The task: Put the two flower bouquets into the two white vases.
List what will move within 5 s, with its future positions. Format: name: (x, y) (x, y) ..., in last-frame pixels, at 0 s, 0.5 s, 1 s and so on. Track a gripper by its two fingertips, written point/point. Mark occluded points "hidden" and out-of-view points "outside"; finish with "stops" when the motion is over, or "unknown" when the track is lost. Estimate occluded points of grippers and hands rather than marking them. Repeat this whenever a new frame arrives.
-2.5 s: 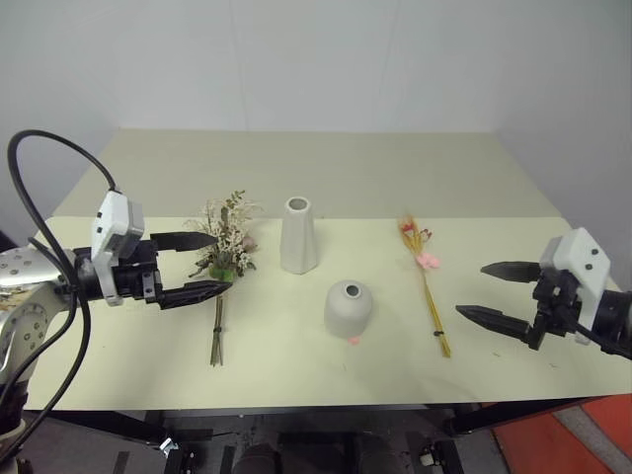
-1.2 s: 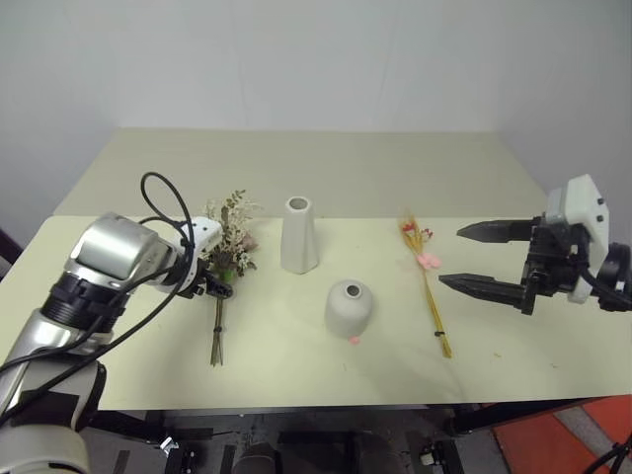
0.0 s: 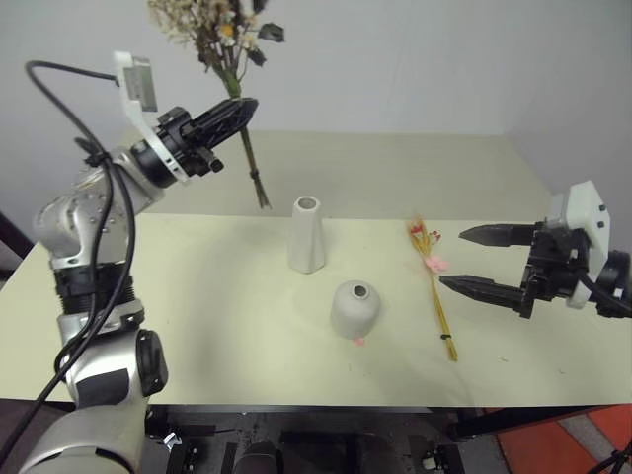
pink rose and white flower bouquet: (225, 71) (267, 70) (297, 74) (306, 85) (308, 98) (299, 121) (295, 136) (294, 136) (292, 136) (282, 136) (282, 136)
yellow wheat bouquet with pink flower: (433, 278) (429, 277) (428, 276) (428, 276) (428, 276) (426, 275) (427, 275) (427, 275) (425, 274) (418, 274) (433, 188)
short round white vase: (355, 310) (354, 309) (351, 309) (351, 309) (351, 309) (349, 309) (350, 309) (350, 309) (348, 309) (343, 308) (343, 308)
left gripper: (252, 99)/(259, 102) (286, 102)/(293, 105) (310, 114)/(316, 118) (315, 132)/(321, 136) (316, 152)/(322, 156) (277, 177)/(292, 198) (243, 218)/(246, 260) (240, 227)/(237, 276) (243, 231)/(240, 280) stops
right gripper: (458, 235)/(438, 278) (466, 236)/(443, 280) (467, 243)/(442, 286) (474, 239)/(447, 282) (474, 241)/(447, 283) (472, 248)/(445, 289) (461, 265)/(436, 293) (436, 289)/(427, 293) (421, 292)/(414, 300) (420, 279)/(420, 287) (428, 227)/(423, 228)

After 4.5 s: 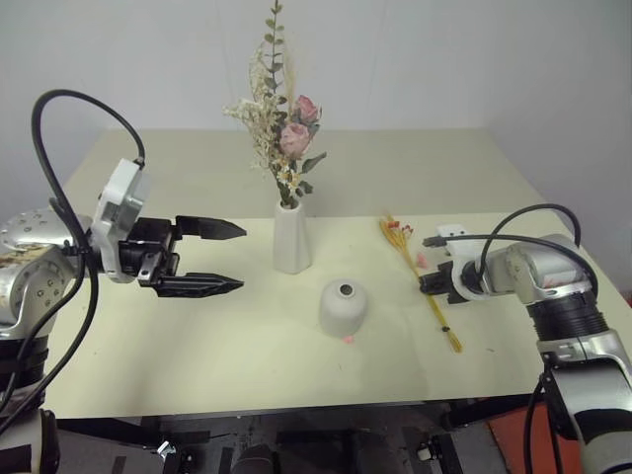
yellow wheat bouquet with pink flower: (418, 274) (433, 188) (385, 115) (356, 121) (354, 132) (351, 153) (358, 166) (366, 191) (364, 194) (331, 182) (338, 190)
right gripper: (420, 279)/(420, 287) (428, 227)/(423, 228) (373, 184)/(366, 187) (347, 198)/(340, 200) (347, 208)/(340, 210) (346, 224)/(340, 226) (351, 229)/(345, 231) (359, 235)/(331, 252) (357, 232)/(325, 250) (347, 220)/(326, 238) (351, 227)/(329, 243)

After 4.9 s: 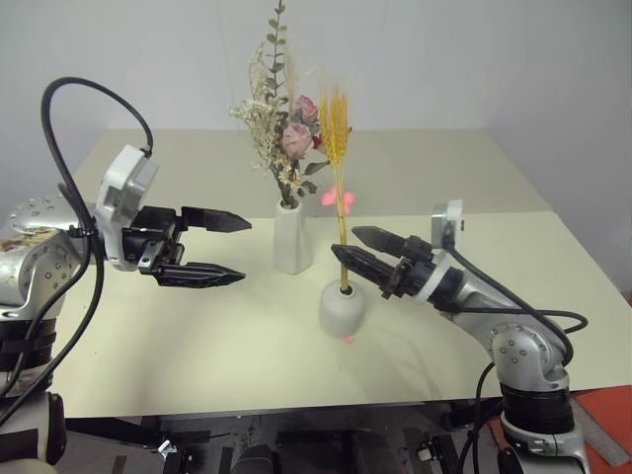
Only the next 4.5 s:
yellow wheat bouquet with pink flower: (338, 190) (339, 190) (341, 185) (350, 164) (356, 160) (356, 169) (349, 192) (349, 196) (352, 197) (355, 197)
short round white vase: (343, 308) (343, 308) (350, 310) (353, 312) (354, 313) stops
left gripper: (252, 226)/(246, 276) (253, 229)/(247, 279) (253, 232)/(246, 282) (254, 236)/(247, 285) (255, 235)/(248, 284) (256, 234)/(249, 282) (256, 233)/(248, 281) (251, 243)/(246, 286) (230, 250)/(231, 290) (211, 249)/(216, 286)
right gripper: (352, 229)/(331, 246) (347, 219)/(324, 231) (341, 216)/(330, 220) (345, 210)/(337, 212) (348, 212)/(340, 214) (347, 220)/(340, 222) (345, 234)/(337, 236) (397, 247)/(376, 271) (453, 253)/(430, 286) (485, 253)/(464, 286)

